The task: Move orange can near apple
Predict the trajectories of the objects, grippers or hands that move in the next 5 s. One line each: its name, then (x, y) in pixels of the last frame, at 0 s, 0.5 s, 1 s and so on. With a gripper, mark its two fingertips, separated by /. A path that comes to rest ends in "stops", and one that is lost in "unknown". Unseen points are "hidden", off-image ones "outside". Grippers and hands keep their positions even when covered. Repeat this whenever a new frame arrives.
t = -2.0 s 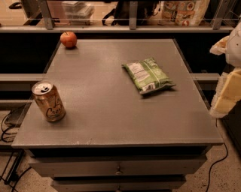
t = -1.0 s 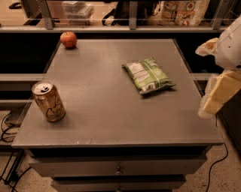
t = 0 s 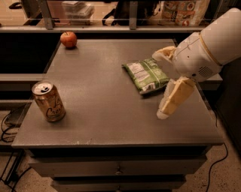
robot gripper with yellow fingers: (161, 116)/(153, 56) (147, 117)/(146, 61) (122, 116)/(131, 64) (102, 114)/(117, 66) (91, 116)/(107, 68) (85, 118)/(103, 71) (74, 121)/(95, 76) (62, 124)/(85, 81) (48, 126)/(73, 83) (36, 126)/(59, 86) (33, 117)/(48, 90)

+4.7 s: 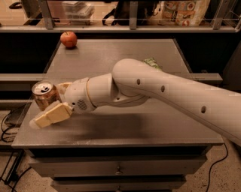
orange LaCroix can: (49, 102) (47, 103) (52, 99) (60, 89) (71, 74) (77, 63) (76, 57) (76, 54) (84, 51) (88, 51) (90, 53)
robot gripper with yellow fingers: (33, 124)/(53, 88) (33, 114)/(46, 90) (39, 104)/(49, 86) (49, 94)/(57, 77) (60, 78)/(69, 64) (66, 66)/(74, 53) (65, 60)/(74, 47) (65, 56)/(74, 44) (73, 53)/(82, 43) (78, 53)/(86, 43) (79, 54)/(88, 45)

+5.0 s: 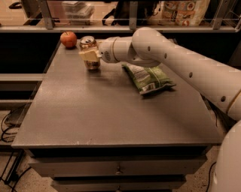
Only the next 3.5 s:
orange LaCroix can: (90, 53) (92, 50) (93, 45) (93, 40) (94, 34) (89, 34) (85, 37) (83, 39)
robot gripper with yellow fingers: (79, 54)/(88, 45) (82, 51)/(90, 43) (83, 46)/(91, 38) (84, 40)/(92, 33) (84, 34)/(92, 27) (79, 34)/(87, 28) (75, 38)/(84, 30) (72, 40)/(82, 32)

